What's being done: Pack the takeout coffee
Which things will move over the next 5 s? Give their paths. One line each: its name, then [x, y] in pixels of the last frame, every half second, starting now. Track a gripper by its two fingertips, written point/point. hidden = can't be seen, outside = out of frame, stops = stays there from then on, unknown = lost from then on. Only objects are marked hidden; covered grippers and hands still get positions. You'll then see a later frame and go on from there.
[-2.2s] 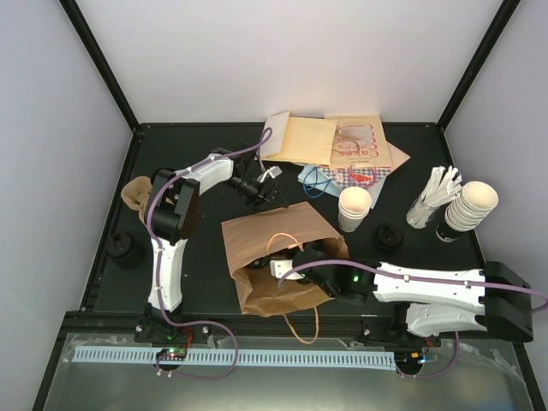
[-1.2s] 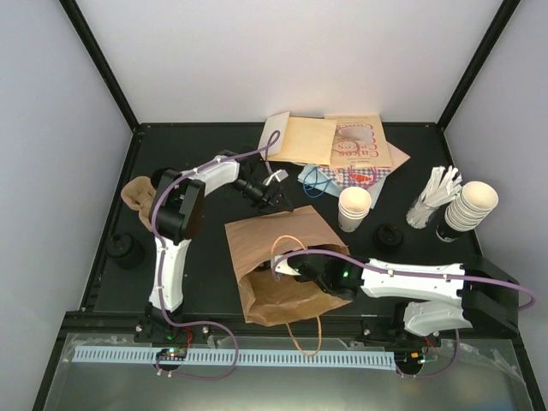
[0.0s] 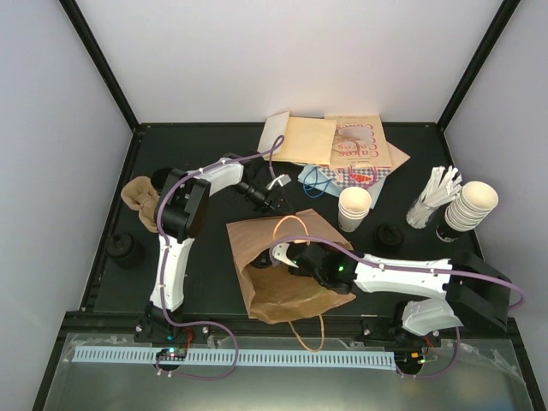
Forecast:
brown paper bag: [289, 266] [290, 266] [294, 266] [296, 267] [296, 265] [290, 252] [281, 230] [268, 216] [267, 214] [271, 210] [273, 203]
black lidded coffee cup: [262, 257] [263, 257] hidden [268, 259] [267, 258] [264, 252] [259, 244] [259, 215] stops
black lidded coffee cup: hidden hidden hidden hidden hidden hidden [297, 231] [297, 212] stops
brown pulp cup carrier: hidden hidden hidden hidden hidden hidden [277, 236] [277, 216] stops
robot's left gripper: [287, 219]/[294, 216] [287, 220]/[294, 216] [288, 220]/[295, 217] [288, 220]/[296, 217] [284, 218]/[295, 215] [271, 210]/[287, 205] [231, 165]/[253, 162] [216, 144]/[240, 151] [206, 146]/[230, 160] [227, 161]/[241, 175] [243, 170]/[244, 172]
robot's right gripper: [292, 255]/[298, 234] [293, 254]/[300, 233] [304, 257]/[304, 236] [298, 254]/[301, 233] [301, 264]/[305, 231] [294, 261]/[297, 225] [277, 236]/[286, 201] [264, 215]/[279, 181] [263, 217]/[279, 185] stops

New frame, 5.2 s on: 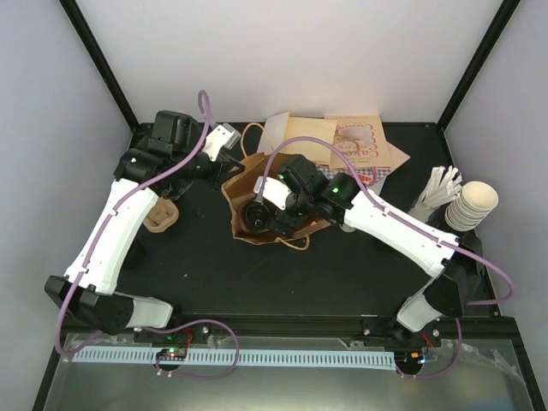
brown paper bag: [274, 200] [267, 200] [258, 195] [246, 188] [242, 184] [239, 180] stops
black lidded coffee cup: [292, 213] [283, 207] [277, 203] hidden hidden hidden hidden hidden hidden hidden hidden
robot's left gripper: [242, 168]/[243, 168] [240, 170]/[240, 170] [224, 164]/[224, 164] [201, 163]/[201, 163] [194, 163]/[206, 159] [160, 172]/[190, 170] [158, 194]/[188, 189] stops
robot's right gripper: [268, 226]/[281, 194] [260, 182]/[282, 149] [299, 152]/[336, 133] [384, 159]/[413, 163] [416, 174]/[440, 184] [421, 169]/[436, 176] [432, 169]/[444, 174] [434, 169]/[442, 172] [439, 170]/[439, 171] [446, 169]/[446, 169] [460, 154]/[460, 154]

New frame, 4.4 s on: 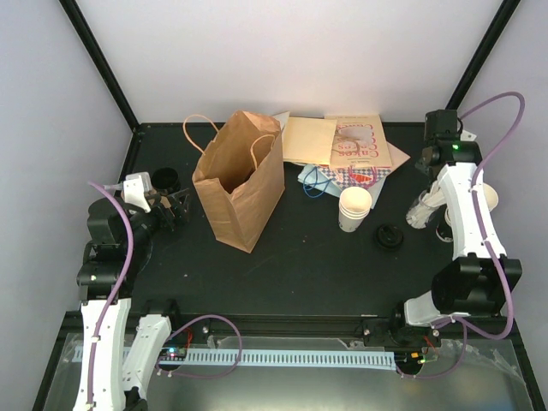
white wrapped straw: [433, 192] [433, 190] [440, 167] [406, 107] [297, 96] [252, 130] [253, 161] hidden hidden hidden hidden
white wrapped straw: [436, 193] [436, 192] [443, 174] [409, 118] [308, 107] [267, 135] [254, 159] hidden hidden hidden hidden
robot's left gripper: [159, 196]/[189, 191] [160, 196]/[190, 191] [160, 196]/[190, 191] [160, 196]/[190, 191] [161, 196]/[191, 191] [161, 196]/[191, 191] [161, 196]/[191, 191] [161, 196]/[191, 191] [170, 210]/[196, 203] [175, 227]/[196, 209] [185, 229]/[194, 220]
robot's right gripper: [445, 169]/[445, 169] [458, 157]/[458, 157] [478, 130]/[478, 130] [437, 101]/[437, 101] [340, 82]/[340, 82] [275, 112]/[275, 112] [271, 118]/[276, 116] [262, 125]/[286, 114] [302, 194]/[329, 175] [341, 196]/[348, 194] [389, 189]/[389, 189]

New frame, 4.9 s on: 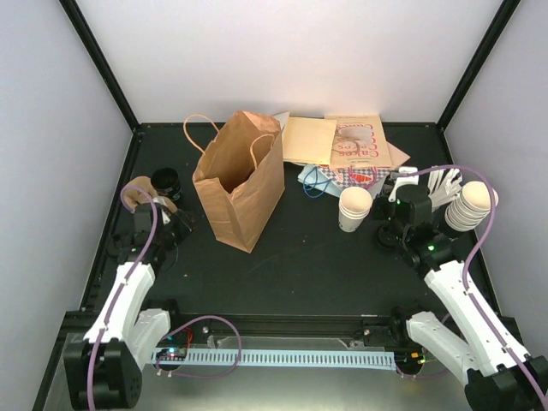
short stack of white paper cups: [354, 209] [354, 209] [354, 209] [354, 209] [351, 209] [343, 207] [336, 205] [338, 205] [342, 206] stops
robot's left gripper: [183, 226]/[193, 216] [201, 225]/[203, 223] [221, 231]/[223, 229] [228, 232]/[230, 230] [227, 231]/[229, 229] [225, 231]/[228, 229] [211, 222]/[218, 218] [179, 193]/[210, 192] [162, 197]/[194, 195] [169, 189]/[200, 191] [171, 188]/[202, 190]
robot's right gripper: [384, 187]/[384, 187] [394, 200]/[394, 200] [388, 208]/[388, 208] [375, 209]/[375, 209] [365, 214]/[365, 214] [356, 213]/[356, 213] [356, 207]/[362, 209] [361, 187]/[391, 187] [371, 184]/[403, 182] [372, 189]/[404, 188] [374, 187]/[405, 187]

